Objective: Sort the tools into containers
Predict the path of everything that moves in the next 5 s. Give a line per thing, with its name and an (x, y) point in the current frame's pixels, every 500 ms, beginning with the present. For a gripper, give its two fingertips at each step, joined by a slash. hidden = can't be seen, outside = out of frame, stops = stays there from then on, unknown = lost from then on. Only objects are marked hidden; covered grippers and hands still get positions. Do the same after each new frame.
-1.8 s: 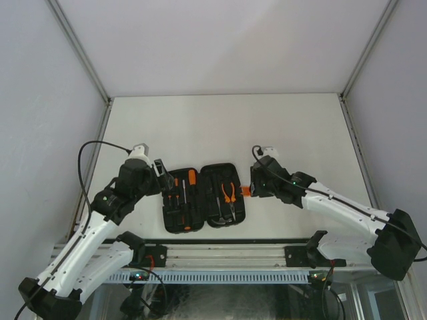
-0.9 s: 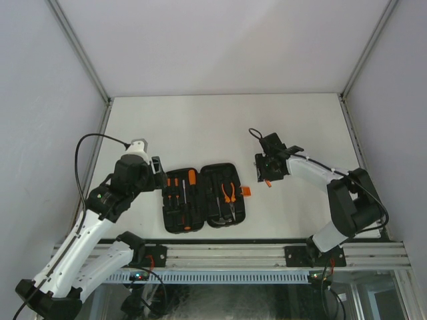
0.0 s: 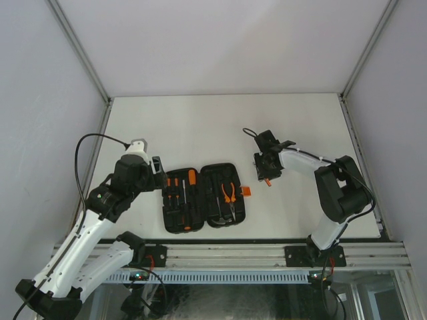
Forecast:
silver and orange utility knife: (262, 175) (262, 175) (264, 174) (263, 174) (258, 166) (239, 173) (217, 185) (212, 194) (210, 195) stops
robot's right gripper: (262, 179)/(269, 178) (265, 180)/(271, 179) (266, 181)/(269, 180) (265, 181)/(266, 181) (263, 175)/(264, 175) (237, 175)/(237, 175) (220, 194)/(220, 194) (213, 202)/(214, 202) (211, 203)/(212, 203) stops

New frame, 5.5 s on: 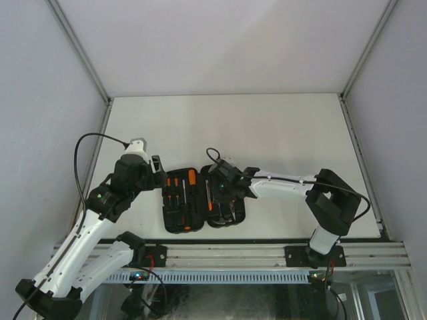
robot's right gripper: (213, 201)/(216, 201) (211, 186)/(215, 185) (211, 187)/(215, 186) (208, 190)/(211, 190) (209, 193)/(211, 192) (209, 193)/(211, 193) (209, 193)/(209, 193) (209, 195)/(209, 195) (209, 196)/(209, 196) stops

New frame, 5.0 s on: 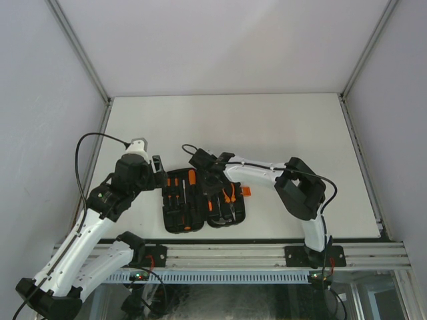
robot's right gripper: (211, 198)/(211, 198) (207, 197)/(207, 197) (210, 187)/(211, 187) (210, 195)/(213, 195) (210, 196)/(212, 195) (211, 197)/(212, 197) (211, 198)/(211, 198) (211, 198)/(212, 198) (213, 200)/(213, 200) (212, 197)/(213, 196) (209, 183)/(217, 181)

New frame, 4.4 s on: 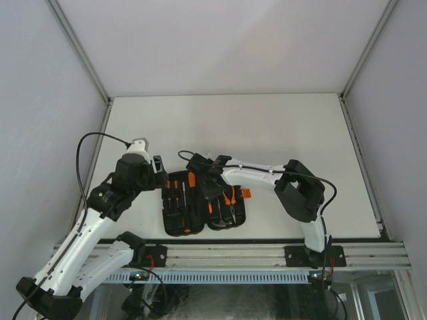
black tool case: (204, 200) (204, 200) (204, 200) (204, 200) (204, 200) (204, 200) (204, 200) (204, 200) (206, 200) (218, 199) (221, 199)
silver and orange utility knife: (209, 198) (209, 198) (209, 198) (209, 198) (209, 198) (209, 198) (209, 198) (209, 198) (211, 198) (224, 197) (227, 197)
robot's left gripper: (149, 176)/(166, 174) (148, 176)/(166, 174) (147, 176)/(165, 174) (149, 176)/(167, 172) (154, 184)/(171, 179) (161, 189)/(177, 184) (160, 195)/(177, 188) (163, 199)/(180, 193) (167, 202)/(184, 196) (182, 200)/(197, 196) (181, 196)/(198, 193)
robot's right gripper: (212, 197)/(213, 197) (211, 186)/(217, 184) (216, 179)/(228, 175) (230, 171)/(245, 169) (241, 181)/(257, 180) (245, 184)/(262, 185) (241, 186)/(258, 188) (241, 186)/(257, 188) (241, 186)/(257, 188) (246, 188)/(262, 190) (252, 192)/(268, 194)

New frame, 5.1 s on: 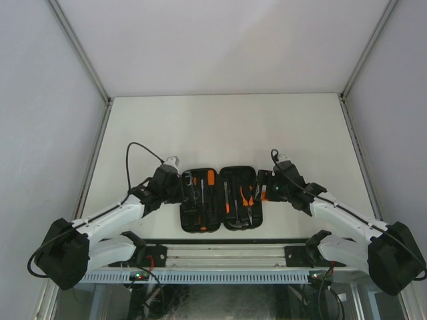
black tool case: (222, 199) (222, 199) (222, 199) (222, 196) (222, 190) (222, 190) (222, 189) (222, 189) (223, 189) (226, 189) (227, 188)
silver and orange utility knife: (227, 197) (227, 197) (227, 197) (227, 194) (227, 188) (226, 187) (226, 187) (227, 187) (228, 187) (231, 187) (232, 187)
robot's left gripper: (181, 196)/(198, 193) (182, 199)/(199, 196) (183, 198)/(200, 196) (185, 197)/(200, 195) (184, 192)/(201, 188) (178, 190)/(195, 185) (180, 194)/(195, 188) (185, 192)/(198, 186) (185, 189)/(197, 184) (188, 188)/(199, 184) (189, 186)/(200, 182)
robot's right gripper: (252, 193)/(268, 194) (256, 196)/(266, 197) (260, 205)/(264, 206) (259, 202)/(260, 203) (259, 194)/(260, 195) (259, 194)/(260, 194) (259, 194)/(260, 194) (258, 193)/(261, 194) (266, 186)/(271, 189) (267, 194)/(269, 195) (265, 195)/(267, 196)

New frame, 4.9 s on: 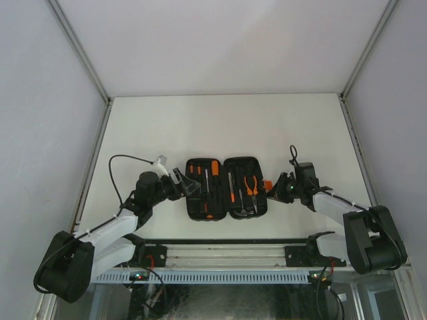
black tool case: (227, 189) (227, 184) (233, 183) (238, 183) (240, 183) (242, 185) stops
robot's left gripper: (189, 188)/(200, 184) (192, 177)/(203, 174) (207, 169)/(216, 169) (223, 168)/(232, 169) (236, 169)/(245, 171) (234, 169)/(246, 170) (226, 179)/(241, 181) (225, 181)/(242, 184) stops
robot's right gripper: (265, 195)/(267, 196) (264, 194)/(266, 195) (264, 194)/(266, 195) (263, 194)/(265, 195) (263, 193)/(265, 194) (270, 189)/(275, 190) (272, 188)/(278, 190) (271, 189)/(278, 191) (269, 191)/(278, 195) (268, 190)/(275, 194) (268, 186)/(274, 190)

